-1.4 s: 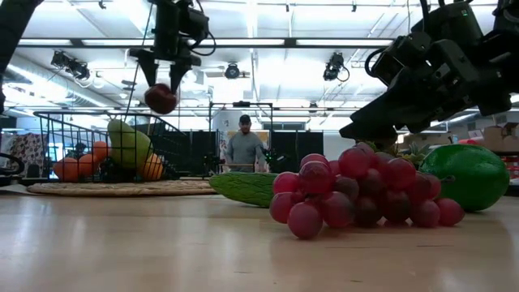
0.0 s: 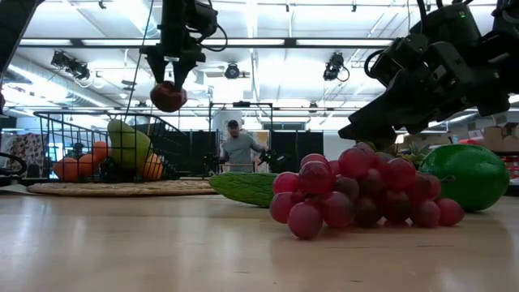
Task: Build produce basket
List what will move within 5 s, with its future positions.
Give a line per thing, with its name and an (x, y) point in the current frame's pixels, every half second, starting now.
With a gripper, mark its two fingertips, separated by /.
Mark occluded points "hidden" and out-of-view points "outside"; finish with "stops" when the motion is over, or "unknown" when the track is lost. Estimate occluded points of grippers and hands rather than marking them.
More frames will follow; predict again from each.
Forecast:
dark red apple: (168, 97) (157, 107) (146, 117) (147, 127) (158, 129) (159, 125) (152, 119) (147, 114) (144, 132) (141, 145) (142, 145)
robot's left gripper: (160, 87)/(177, 91) (142, 100)/(157, 107) (124, 118)/(137, 128) (134, 123)/(149, 130) (149, 116)/(162, 120) (159, 115)/(172, 118) (155, 103)/(169, 106) (146, 104)/(160, 107) (155, 102)/(169, 108) (153, 102)/(169, 108) (150, 100)/(170, 107)
robot's right gripper: (349, 122)/(340, 136) (352, 129)/(342, 142) (346, 130)/(338, 142) (344, 131)/(337, 142) (333, 114)/(328, 127) (335, 121)/(331, 133) (335, 122)/(331, 133) (336, 122)/(331, 134) stops

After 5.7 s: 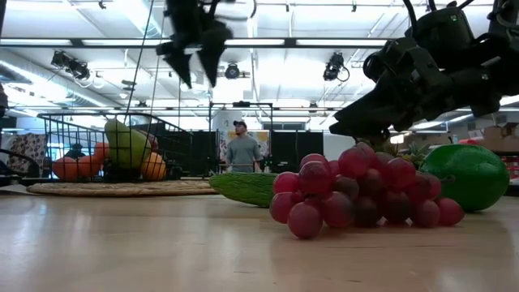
green cucumber: (266, 190) (266, 190) (266, 190) (266, 190) (266, 190) (266, 190) (266, 190) (263, 189) (262, 189) (264, 188) (263, 153)
robot's left gripper: (193, 88)/(215, 86) (248, 88)/(274, 85) (280, 116)/(309, 113) (285, 117)/(307, 90) (220, 104)/(223, 71) (222, 88)/(221, 60) (220, 72)/(209, 41) (215, 62)/(197, 22) (210, 57)/(188, 11) stops
robot's right gripper: (335, 119)/(330, 131) (338, 119)/(332, 132) (348, 125)/(341, 137) (356, 131)/(348, 143) (323, 120)/(317, 128) (308, 89)/(305, 103) (297, 144)/(300, 153) (283, 171)/(289, 177) (300, 184)/(303, 186) (296, 182)/(299, 182) (278, 146)/(283, 148)

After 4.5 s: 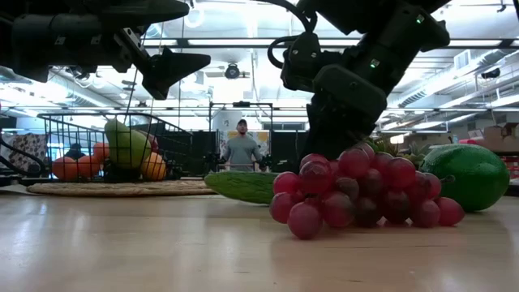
green cucumber: (264, 188) (263, 153) (250, 123) (220, 99) (186, 93) (164, 105) (150, 122) (139, 135) (136, 138) (133, 141) (131, 143)
robot's right gripper: (296, 182)/(299, 182) (278, 146)/(283, 148) (256, 123)/(262, 125) (231, 89)/(236, 93) (178, 84)/(184, 88) (156, 85)/(162, 89) (154, 76)/(162, 81) (152, 78)/(165, 85) (191, 86)/(201, 91) (246, 94)/(252, 101) (287, 66)/(288, 80)

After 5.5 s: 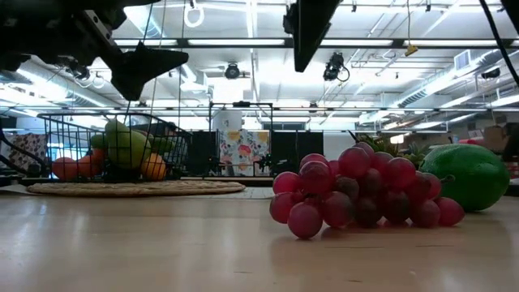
bunch of red grapes: (362, 192) (362, 192) (362, 192) (362, 192) (345, 193) (333, 193) (335, 193) (336, 194) (314, 190) (292, 175) (271, 153)
robot's left gripper: (187, 57)/outside (174, 56)/outside (175, 57)/outside (174, 65)/(152, 6) (174, 67)/(154, 10) (171, 87)/(158, 38) (174, 117)/(174, 76) (170, 115)/(168, 73) stops
robot's right gripper: (310, 52)/(305, 70) (333, 94)/(323, 111) (427, 114)/(392, 134) (448, 152)/(414, 163) (401, 172)/(379, 181) (334, 171)/(329, 169) (325, 173)/(324, 173) (351, 119)/(327, 133) (358, 215)/(324, 206) (317, 181)/(310, 178) (313, 178)/(313, 178)

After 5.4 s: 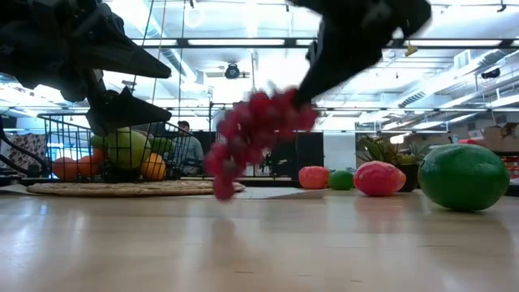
bunch of red grapes: (255, 135) (245, 104) (238, 80) (235, 74) (233, 67) (230, 65) (228, 64) (225, 64) (228, 65) (233, 66) (207, 54)
robot's left gripper: (170, 116)/(168, 74) (191, 45)/outside (219, 57)/(225, 18) (216, 77)/(222, 42) (212, 91)/(218, 62) (211, 95)/(212, 67) (215, 91)/(220, 58) (216, 92)/(222, 63) (217, 80)/(218, 77) (217, 80)/(218, 77) (214, 53)/(215, 51)
robot's right gripper: (294, 105)/(294, 106) (285, 68)/(285, 69) (267, 63)/(267, 63) (266, 56)/(266, 57) (263, 46)/(263, 47) (263, 46)/(263, 46) (253, 29)/(253, 30) (250, 39)/(250, 40) (249, 38)/(249, 40) (272, 17)/(276, 23) (327, 62)/(332, 67)

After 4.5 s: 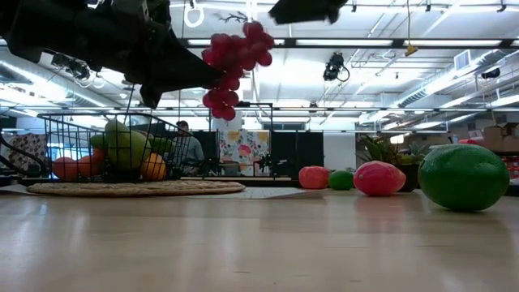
bunch of red grapes: (233, 66) (207, 54) (180, 49) (151, 75) (146, 111) (144, 132) stops
robot's left gripper: (217, 80)/(218, 77) (214, 53)/(215, 51) (158, 46)/(161, 46) (136, 61)/(145, 65) (126, 61)/(154, 69) (177, 106)/(197, 86) (202, 125)/(224, 101) (206, 133)/(228, 111) stops
robot's right gripper: (272, 17)/(276, 23) (327, 62)/(332, 67) (324, 67)/(328, 71) (329, 67)/(331, 72) (331, 65)/(333, 69) (338, 77)/(344, 77) (359, 120)/(363, 116) (386, 149)/(374, 138) (381, 180)/(362, 162) (394, 199)/(376, 179) (382, 194)/(376, 183)

